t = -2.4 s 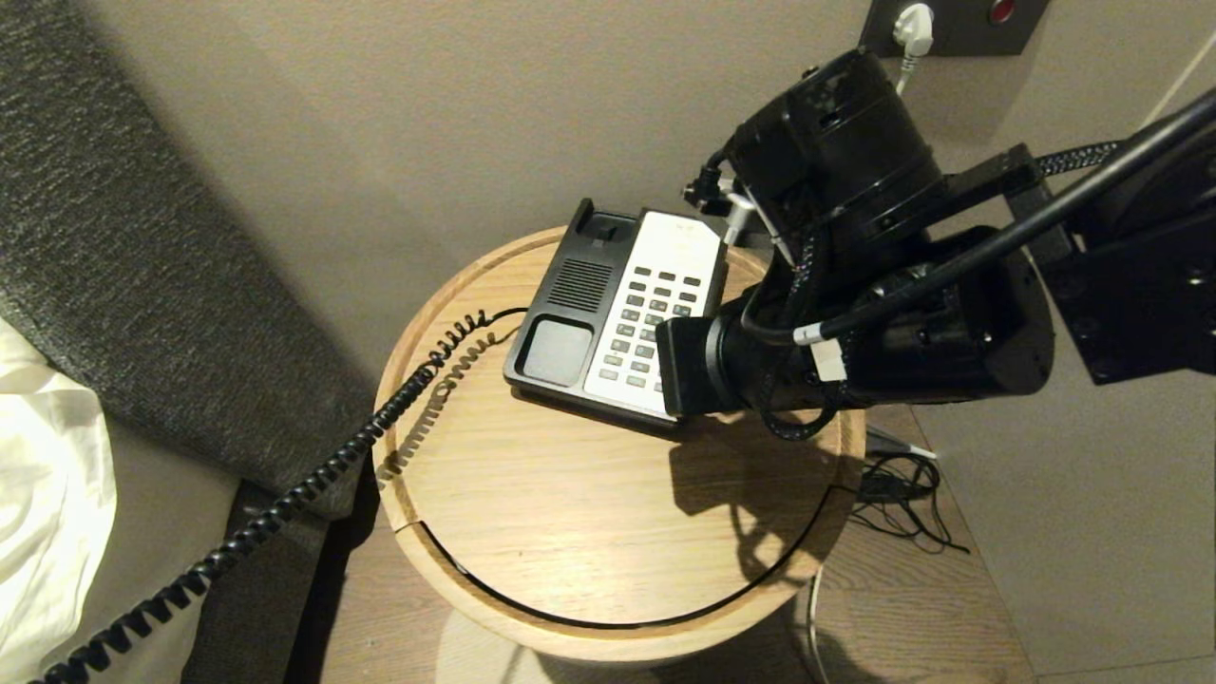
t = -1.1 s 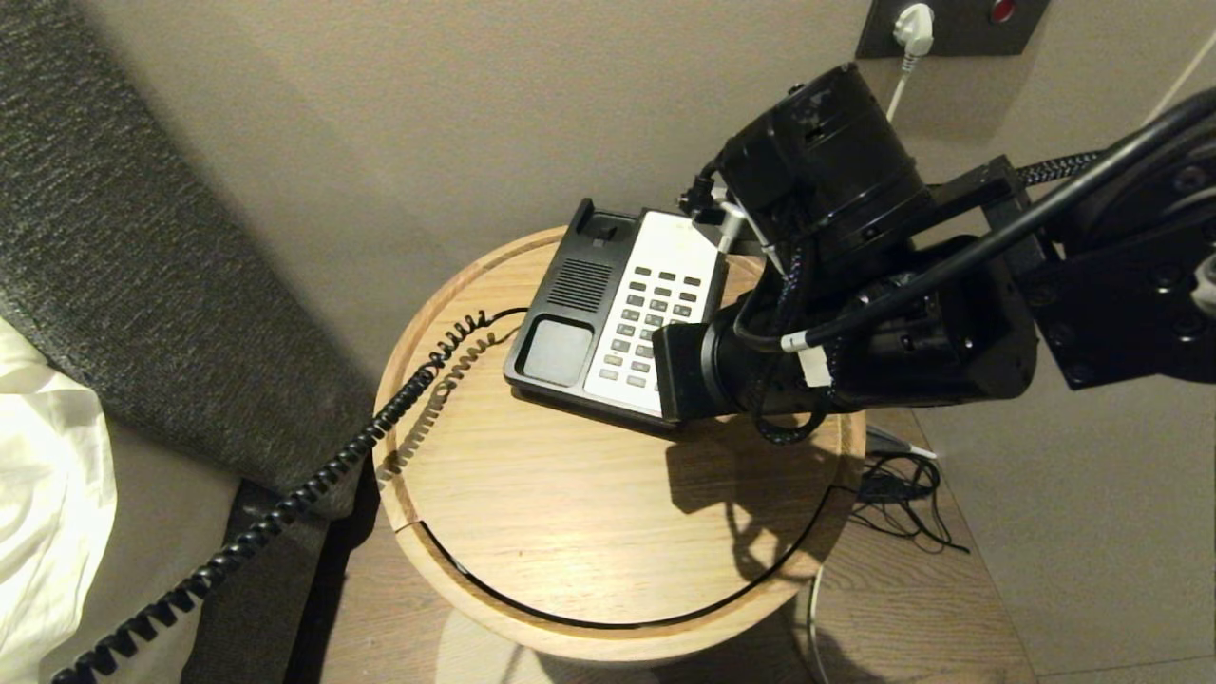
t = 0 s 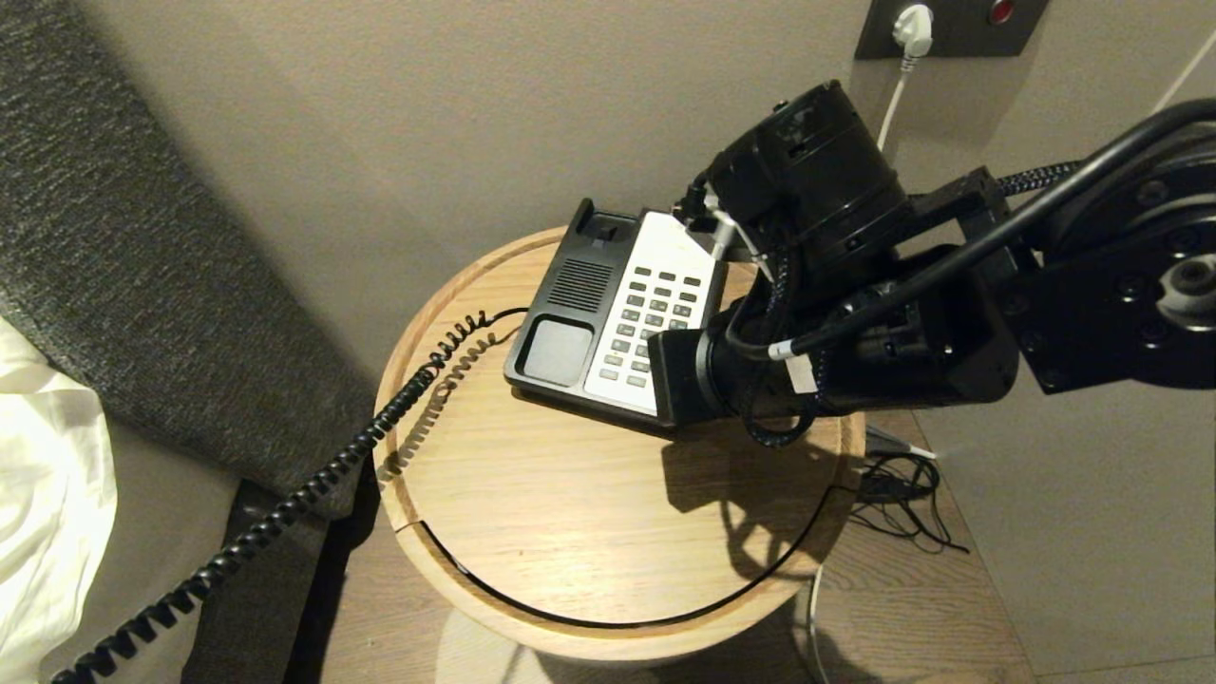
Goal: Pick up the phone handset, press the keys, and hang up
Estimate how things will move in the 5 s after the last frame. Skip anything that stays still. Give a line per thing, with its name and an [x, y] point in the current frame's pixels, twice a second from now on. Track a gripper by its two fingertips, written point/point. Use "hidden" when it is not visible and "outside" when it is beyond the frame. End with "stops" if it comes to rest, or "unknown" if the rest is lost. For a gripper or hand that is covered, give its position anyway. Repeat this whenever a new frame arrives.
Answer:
black phone handset: hidden hidden hidden hidden [249, 363] [451, 279] [509, 256] [529, 256] [538, 245] [546, 246] [549, 243]
robot's left gripper: outside outside outside outside [246, 349]/[285, 363] [461, 231]/[515, 232] [499, 220]/[548, 219] [510, 224]/[558, 222] [519, 215]/[566, 213] [532, 221]/[578, 218] [531, 190]/[578, 185]
robot's right gripper: [672, 383]/[675, 383] [681, 364]/[683, 363] [778, 336]/[780, 336] outside outside outside outside outside outside outside outside

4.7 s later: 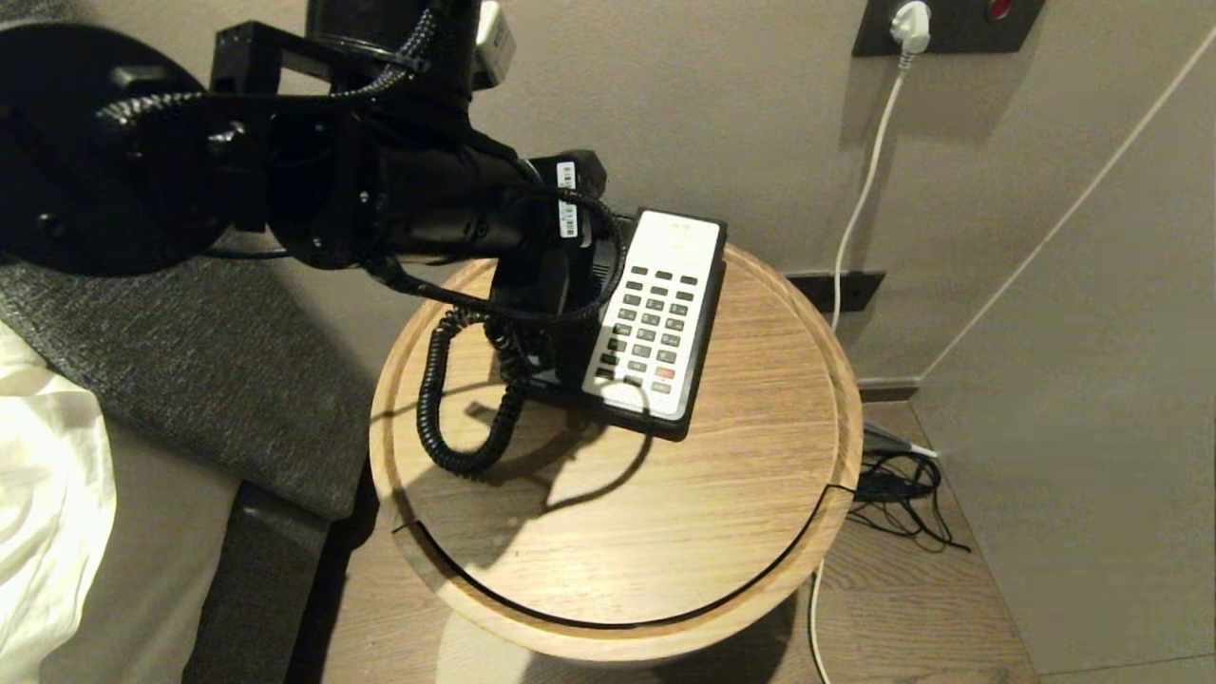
black phone handset: [547, 247] [551, 240] [562, 255] [573, 271] [580, 281] [575, 282] stops
robot's left gripper: [528, 214]/[575, 210] [534, 203]/[580, 198] [540, 243]/[586, 237] [557, 253]/[602, 249] [570, 275]/[614, 275] [552, 263]/[594, 265] [547, 260]/[593, 262] [528, 242]/[615, 242] [471, 244]/[528, 242] [258, 300]/[263, 300] [45, 465]/[47, 466]

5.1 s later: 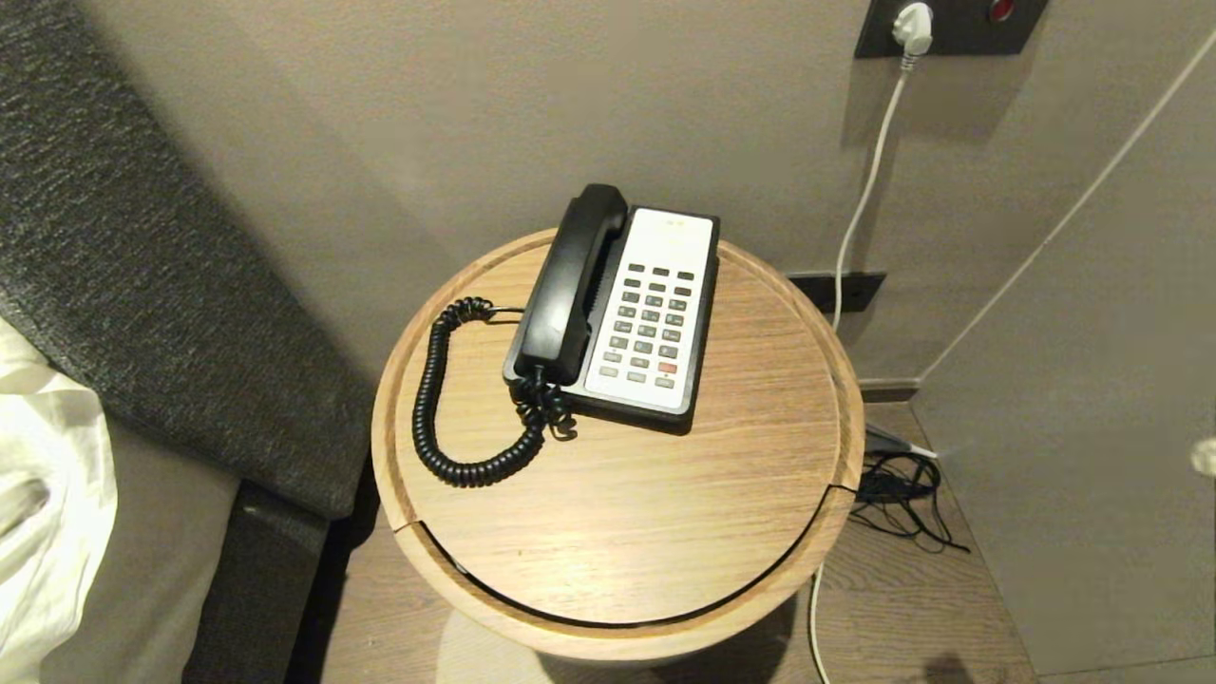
robot's left gripper: [30, 478]/[32, 479] outside outside outside outside [3, 583]/[4, 585] outside/[1, 597] [8, 612]/[10, 614] [15, 617]/[17, 619] [19, 624]/[20, 626] [23, 627]/[25, 629]
robot's right gripper: [1214, 460]/outside [846, 283]/[849, 283] [709, 324]/[712, 324] [668, 358]/[671, 357] [665, 370]/[668, 369] [668, 376]/[671, 376] [668, 381]/[671, 381] [674, 357]/[677, 357] [674, 359]/[677, 359] [668, 368]/[670, 368] [667, 380]/[670, 380]

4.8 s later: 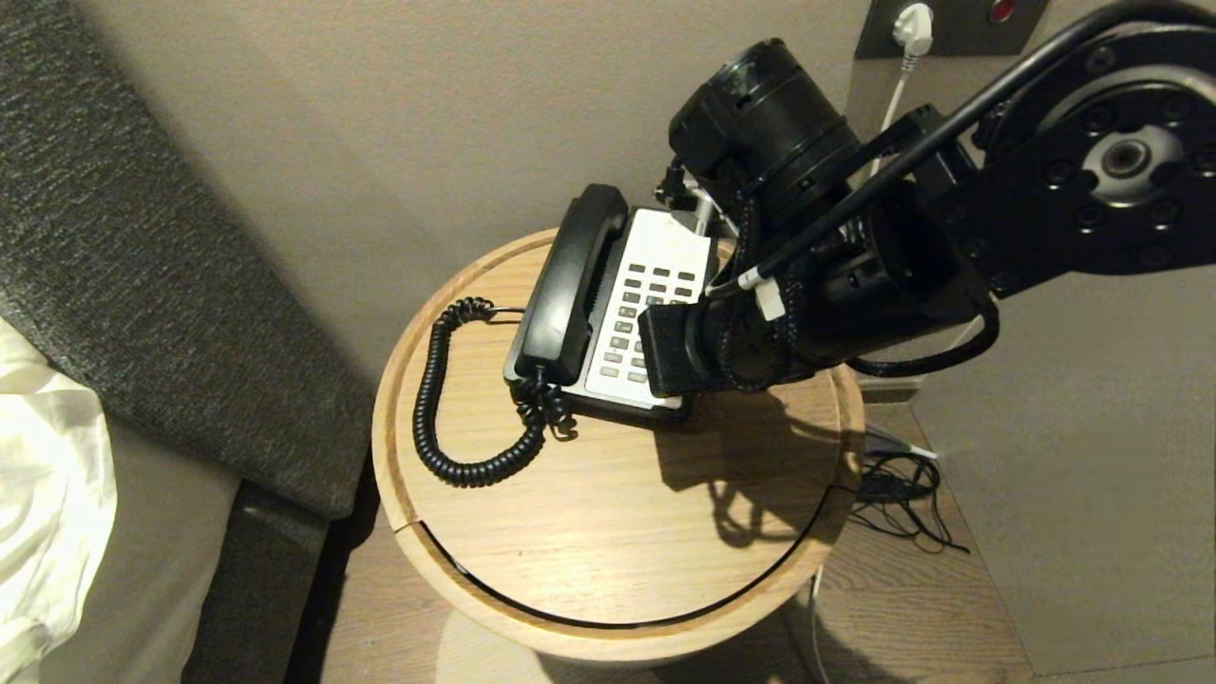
robot's left gripper: [23, 627]/[25, 629] [22, 629]/[23, 631] [57, 666]/[60, 668] outside outside outside outside outside outside outside outside
robot's right gripper: [667, 374]/[669, 374] [671, 386]/[673, 386] [715, 337]/[718, 337] [956, 298]/[958, 298] outside outside outside outside outside outside outside

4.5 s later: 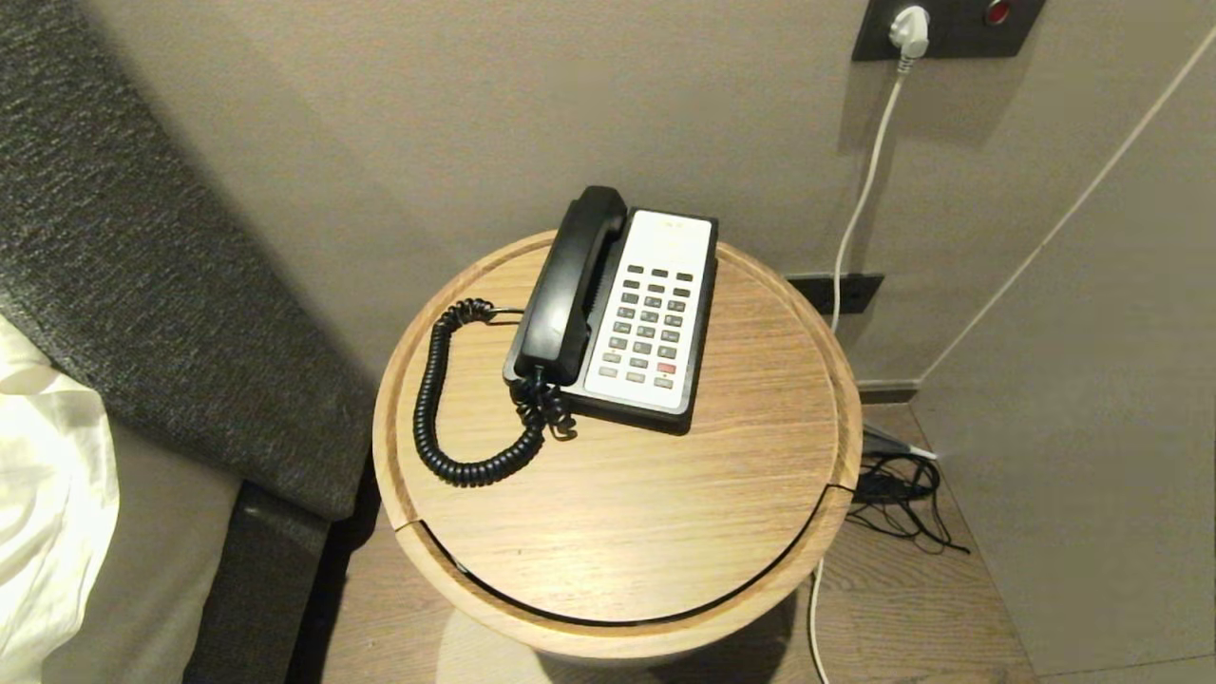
black phone handset: [570, 283] [570, 283] [570, 283] [570, 283] [570, 283] [570, 283] [573, 290] [576, 309] [580, 331] [583, 351] [585, 365]
phone base with white keypad: [614, 313] [614, 313] [614, 313] [614, 313] [614, 313] [614, 313] [615, 322] [616, 339] [616, 358] [616, 375] [616, 388]

